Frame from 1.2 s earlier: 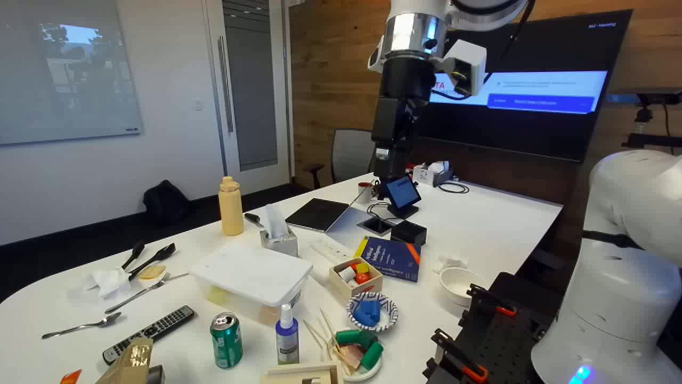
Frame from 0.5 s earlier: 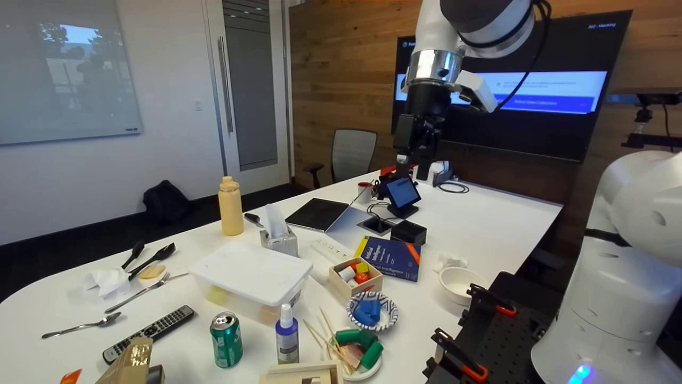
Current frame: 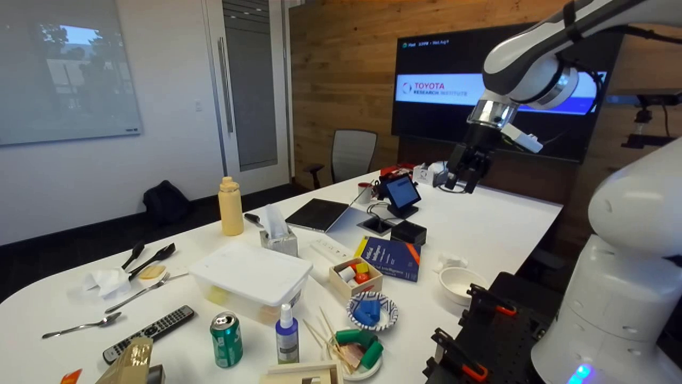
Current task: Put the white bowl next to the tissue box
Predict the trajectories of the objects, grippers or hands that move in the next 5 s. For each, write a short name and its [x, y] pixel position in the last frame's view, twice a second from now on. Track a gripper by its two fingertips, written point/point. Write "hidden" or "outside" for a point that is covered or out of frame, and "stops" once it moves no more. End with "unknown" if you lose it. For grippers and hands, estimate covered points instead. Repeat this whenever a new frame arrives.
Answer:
white bowl: [462, 287] [462, 287] [462, 287] [462, 287] [462, 287] [462, 286] [459, 278] [448, 257] [437, 235] [425, 216] [398, 222]
gripper: [466, 192]/[449, 189] [494, 220]/[475, 220] [484, 232]/[463, 231] [489, 258]/[469, 257] [490, 275]/[471, 274] [482, 282]/[470, 282] [476, 277]/[474, 277] [463, 242]/[462, 242] [442, 215]/[441, 215] [440, 216]/[438, 216] [406, 218]/[405, 218]

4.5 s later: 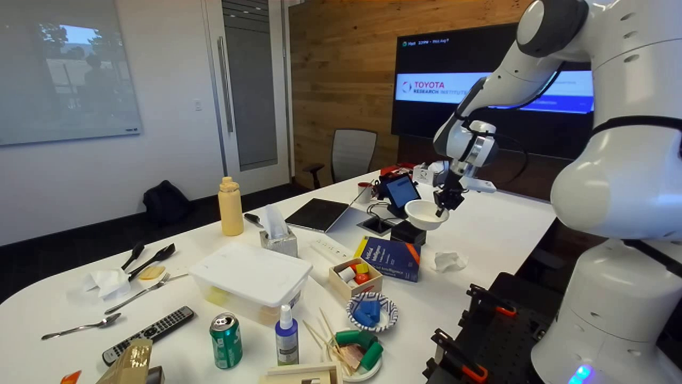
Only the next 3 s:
white bowl: [426, 215] [400, 221] [374, 227] [350, 232] [334, 234] [318, 237] [313, 239]
gripper: [441, 216]/[439, 216] [408, 217]/[407, 217] [381, 226]/[379, 226] [362, 232]/[361, 233] [345, 235]/[343, 235] [332, 234]/[330, 234] [334, 233]/[324, 234]

